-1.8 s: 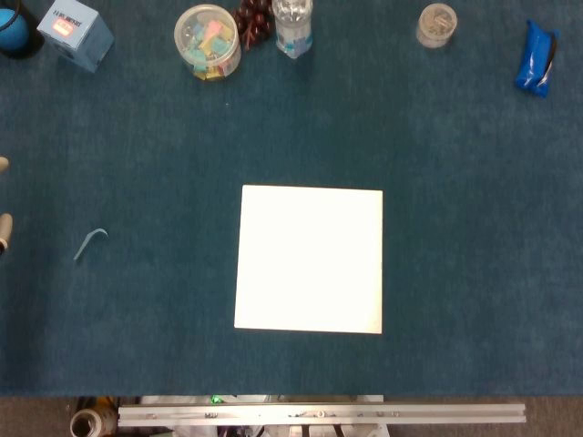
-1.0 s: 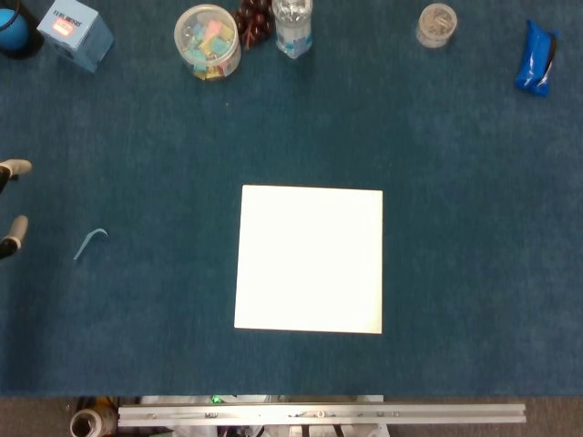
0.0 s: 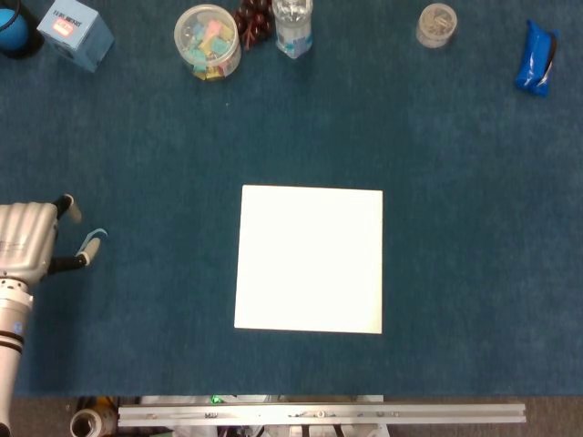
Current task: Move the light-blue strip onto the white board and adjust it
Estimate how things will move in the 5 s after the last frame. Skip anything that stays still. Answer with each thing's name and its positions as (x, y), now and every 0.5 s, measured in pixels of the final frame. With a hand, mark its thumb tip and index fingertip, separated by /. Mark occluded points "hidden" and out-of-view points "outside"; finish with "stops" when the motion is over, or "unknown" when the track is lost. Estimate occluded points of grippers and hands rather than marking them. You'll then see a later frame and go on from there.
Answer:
light-blue strip: (89, 240) (89, 240) (89, 240) (89, 240) (89, 240) (89, 239) (92, 237) (95, 235) (99, 232) (113, 218) (166, 218)
left robot hand: (97, 240)/(77, 219) (100, 246)/(83, 228) (97, 249)/(80, 231) (92, 253)/(79, 233) (82, 256)/(79, 234) (81, 254)/(82, 238) (84, 250)/(85, 240) (86, 243)/(88, 237) (91, 236)/(94, 231) (105, 221)/(110, 216) (157, 221)/(164, 216)

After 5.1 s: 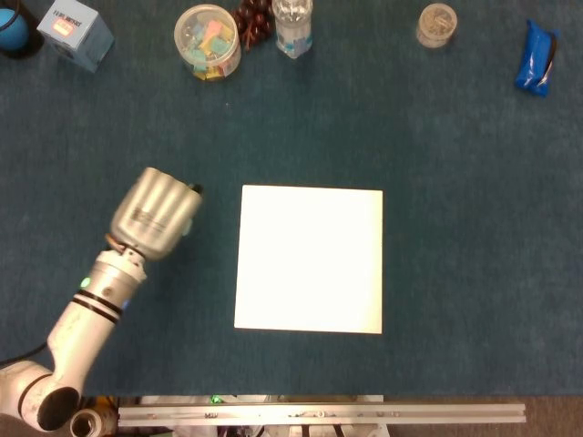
light-blue strip: (180, 221) hidden hidden hidden hidden (277, 248) stops
left robot hand: (171, 224)/(179, 218) (252, 256)/(261, 249) (276, 256)/(286, 252) (290, 264)/(312, 252) (287, 254)/(314, 225) (204, 223)/(234, 179) (158, 223)/(180, 180) (153, 234)/(176, 200) (129, 233)/(149, 202) (100, 231)/(116, 199) (89, 232)/(103, 199)
right robot hand: outside outside outside outside outside outside (581, 178)/(559, 167) (545, 185)/(518, 180) (453, 225)/(421, 220) (372, 259)/(338, 254) (329, 274)/(297, 269)

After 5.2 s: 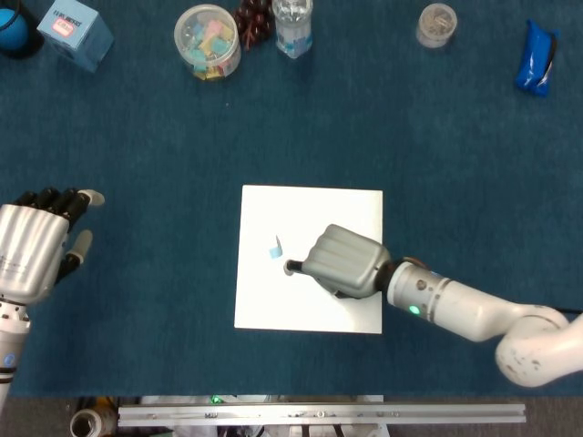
light-blue strip: (277, 248) (277, 248) (285, 246) stops
left robot hand: (88, 233)/(102, 200) (89, 235)/(104, 202) (89, 235)/(104, 202) (89, 235)/(104, 202) (89, 235)/(104, 202) (88, 233)/(103, 200) (83, 232)/(98, 199) (80, 232)/(95, 199) (77, 229)/(90, 197) (48, 217)/(59, 180) (22, 207)/(29, 164)
right robot hand: (319, 278)/(288, 271) (309, 265)/(281, 255) (309, 262)/(281, 252) (310, 261)/(283, 250) (308, 262)/(281, 251) (307, 259)/(280, 249) (300, 262)/(273, 251) (298, 264)/(271, 254) (306, 253)/(278, 241) (397, 200)/(368, 168) (497, 169)/(471, 118)

